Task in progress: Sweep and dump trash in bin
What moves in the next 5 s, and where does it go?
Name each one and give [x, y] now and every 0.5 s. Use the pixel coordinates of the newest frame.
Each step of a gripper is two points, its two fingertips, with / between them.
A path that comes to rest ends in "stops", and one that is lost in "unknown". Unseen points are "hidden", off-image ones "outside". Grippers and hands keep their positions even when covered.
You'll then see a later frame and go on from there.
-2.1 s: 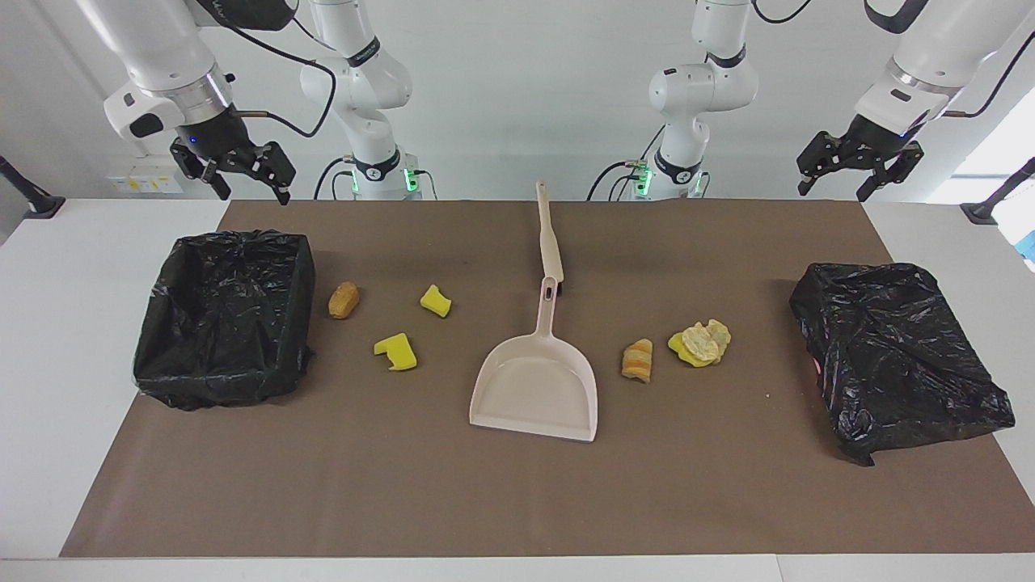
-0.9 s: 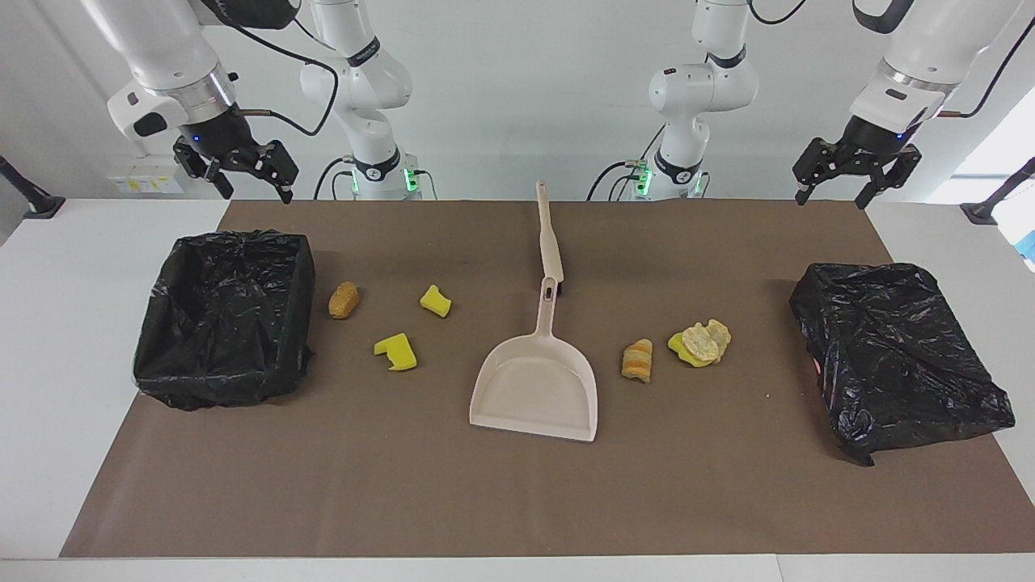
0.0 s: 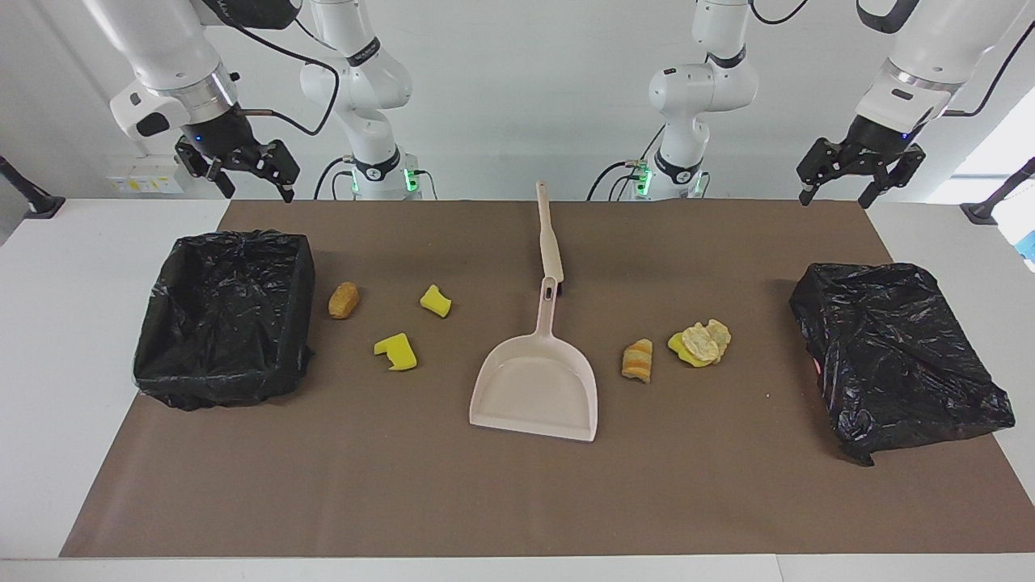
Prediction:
robot's left gripper: [808, 201]/[863, 204] [808, 201]/[863, 204] [808, 201]/[863, 204] [779, 195]/[834, 200] [679, 178]/[730, 180] [580, 195]/[624, 195] [525, 213]/[563, 212] [519, 212]/[556, 210] [523, 215]/[560, 212] [537, 217]/[547, 216] [560, 217]/[571, 216]

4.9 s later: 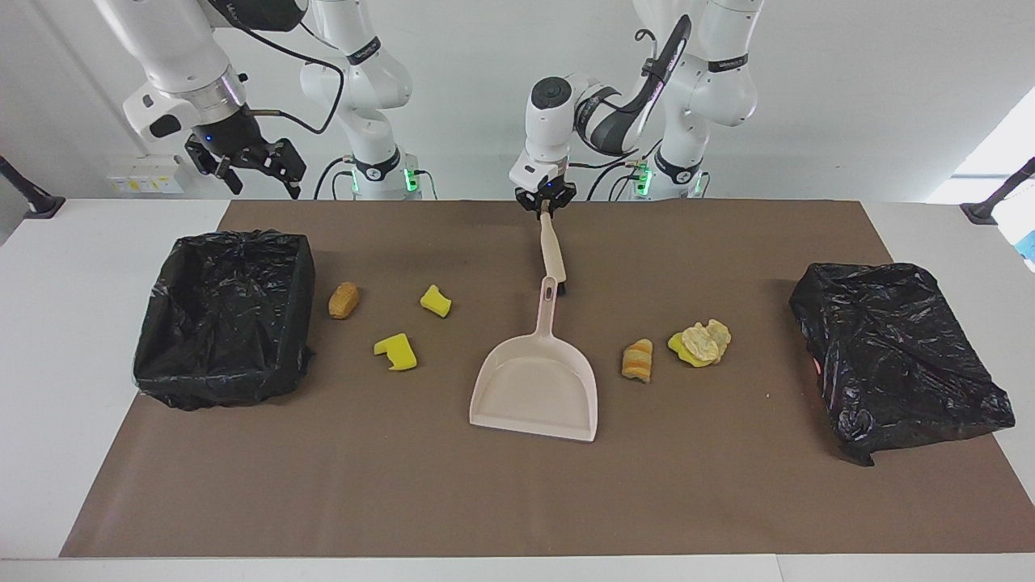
beige dustpan: [535, 375] [535, 375] [535, 375] [535, 375] [535, 375] [535, 375] [550, 374] [551, 376] [543, 359] [528, 345] [535, 337]
beige hand brush: [551, 243] [583, 252] [693, 277] [756, 288] [761, 289] [757, 289] [757, 289] [757, 290] [761, 293] [743, 303] [718, 313]
robot's left gripper: [551, 216]/[561, 214] [616, 218]/[628, 217] [702, 250]/[714, 248] [743, 255]/[753, 254] [737, 255]/[747, 255] [736, 255]/[747, 255] [736, 255]/[747, 255] [736, 256]/[747, 255] [736, 261]/[746, 259] [724, 272]/[734, 270] [694, 283]/[704, 281]
robot's right gripper: [241, 191]/[295, 195] [285, 215]/[338, 219] [398, 257]/[448, 263] [489, 291]/[536, 298] [519, 313]/[563, 320] [527, 316]/[558, 320] [539, 309]/[553, 310] [522, 311]/[537, 309] [488, 300]/[500, 293] [463, 313]/[470, 302] [470, 320]/[473, 308]

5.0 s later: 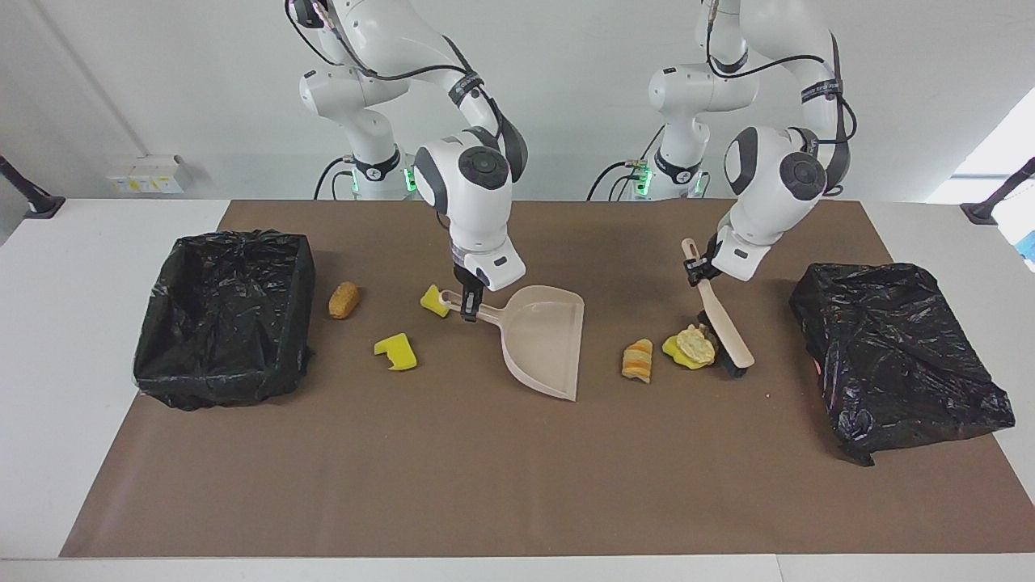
beige dustpan: [535, 336] [540, 333] [546, 333] [547, 333] [546, 333] [529, 344] [448, 343] [391, 330] [285, 302] [237, 291] [169, 270]
beige hand brush: [716, 314] [663, 315] [601, 300] [594, 286] [615, 283] [662, 267] [649, 254] [607, 252] [567, 259] [558, 256] [550, 252]
striped croissant piece: [637, 360] [607, 370] [582, 373] [581, 373] [580, 374] [565, 386] [483, 389] [427, 375] [320, 345] [276, 338] [220, 329]
pale bread slice: [694, 344] [634, 349] [574, 337] [563, 335] [563, 335] [547, 346] [463, 347] [406, 334] [299, 305] [272, 304] [250, 312]
golden bread chunk: [707, 336] [649, 338] [591, 327] [583, 325] [584, 323] [570, 331] [489, 329] [436, 316] [335, 289] [305, 290] [268, 296]
flat yellow sponge piece: [682, 351] [625, 354] [564, 346] [555, 346] [555, 346] [539, 357] [456, 359] [399, 346] [293, 319] [252, 309] [205, 290]
robot's left gripper: [692, 284]/[702, 281] [645, 283]/[656, 282] [586, 264]/[597, 265] [586, 246]/[597, 246] [628, 236]/[640, 236] [647, 222]/[659, 221] [632, 216]/[644, 216] [574, 216]/[585, 216] [543, 224]/[553, 224] [536, 223]/[547, 222] [532, 224]/[555, 224]
robot's right gripper: [470, 320]/[473, 308] [476, 320]/[478, 308] [484, 322]/[486, 309] [484, 322]/[485, 310] [484, 326]/[486, 313] [453, 338]/[455, 324] [363, 342]/[367, 327] [275, 324]/[280, 308] [155, 288]/[162, 273] [76, 262]/[82, 248] [73, 236]/[81, 222]

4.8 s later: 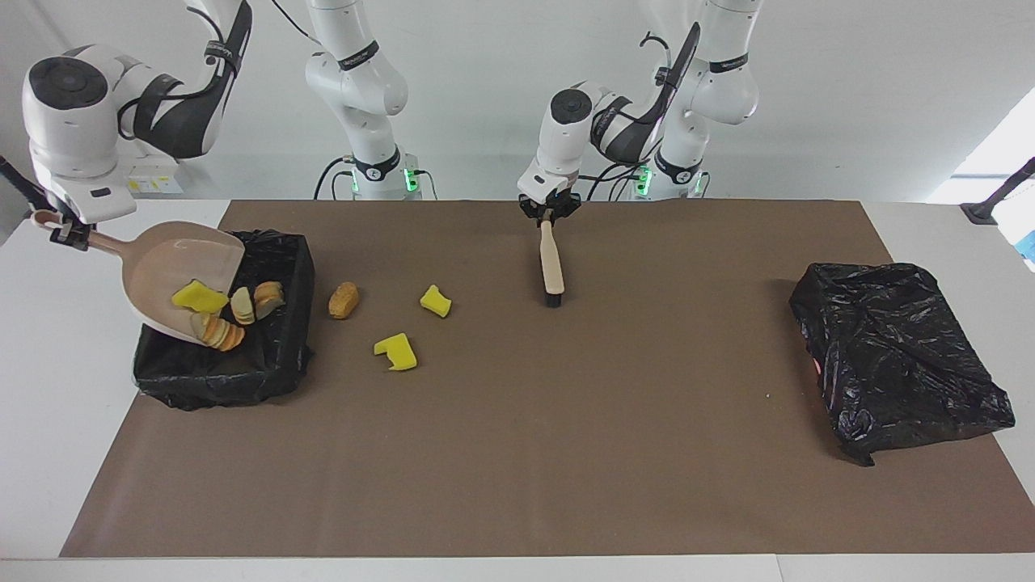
beige dustpan: [173, 276] [164, 259] [184, 263] [236, 286] [330, 340] [384, 368] [479, 388] [540, 407] stops
pale bread slice: [243, 306] [263, 321] [261, 329] stops
flat yellow sponge piece: [199, 297] [215, 277] hidden hidden [218, 296] stops
robot's left gripper: [537, 225]/[548, 224] [530, 226]/[567, 224] [600, 239]/[640, 233] [683, 232]/[726, 230] [747, 196]/[796, 197] [765, 213]/[815, 214] [771, 219]/[821, 220] [775, 222]/[825, 222] [777, 224]/[827, 224] [770, 225]/[821, 226] [768, 227]/[818, 228]
robot's right gripper: [78, 247]/[85, 233] [55, 211]/[63, 197] [46, 202]/[55, 188] [151, 235]/[165, 224] [270, 274]/[287, 266] [360, 292]/[378, 289] [468, 312]/[484, 312] [539, 337]/[554, 338] [527, 314]/[572, 315] [516, 249]/[561, 251] [517, 219]/[558, 220]

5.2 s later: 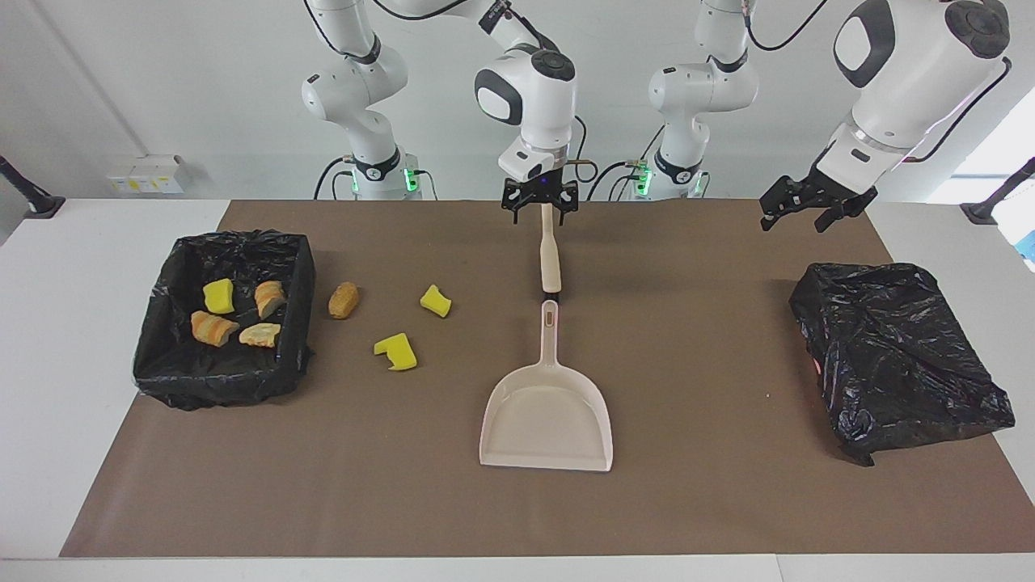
beige hand brush: [550, 251] [550, 251] [550, 251] [550, 251] [544, 250] [503, 245] [427, 250] [352, 262] [326, 265] [329, 267] [349, 272]
robot's left gripper: [767, 227]/[817, 228] [766, 227]/[816, 228] [766, 227]/[815, 228] [766, 227]/[815, 228] [766, 227]/[815, 228] [738, 233]/[791, 237] [649, 269]/[702, 276] [556, 321]/[605, 325] [525, 326]/[570, 331] [526, 331]/[569, 335] [546, 334]/[561, 335]
robot's right gripper: [517, 215]/[557, 216] [528, 216]/[560, 216] [529, 220]/[556, 220] [532, 222]/[552, 222] [538, 221]/[548, 221] [504, 207]/[515, 208] [430, 208]/[442, 211] [359, 219]/[371, 223] [331, 224]/[343, 226] [337, 230]/[349, 233] [380, 229]/[392, 230]

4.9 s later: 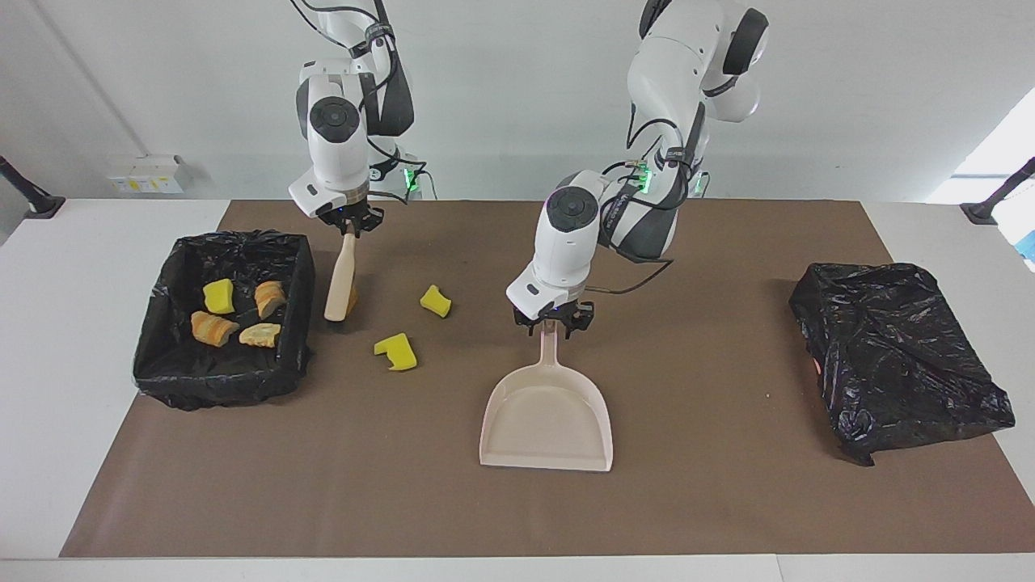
beige dustpan: [547, 409] [561, 397] [605, 347] [627, 302] [598, 296] [583, 301] stops
beige hand brush: [343, 272] [368, 272] [351, 279] [361, 293] [426, 297] [473, 289] [521, 285] [538, 281] [484, 278] [434, 287] [430, 303]
small brown bread roll: [346, 297] [384, 301] [382, 301] [392, 299] [443, 289] [489, 280] [516, 277] [505, 273] [485, 270] stops
small yellow sponge piece: [435, 301] [435, 301] [435, 301] [435, 301] [469, 299] [507, 298] [555, 304] [590, 310] stops
notched yellow-green sponge piece: [396, 351] [396, 351] [396, 351] [404, 352] [447, 354] [476, 352] [511, 345] [535, 343] [509, 344] [472, 342] [464, 344]
robot's left gripper: [543, 335]/[559, 336] [595, 300]/[610, 304] [683, 249]/[696, 259] [700, 249]/[707, 261] [656, 262]/[663, 273] [641, 263]/[648, 273] stops
robot's right gripper: [372, 233]/[383, 234] [356, 228]/[368, 230] [335, 242]/[347, 243] [360, 260]/[372, 260] [415, 255]/[426, 254] [463, 249]/[474, 247] [545, 244]/[555, 243] [539, 238]/[550, 237] [468, 230]/[480, 229] [411, 246]/[423, 244] [423, 274]/[435, 272]

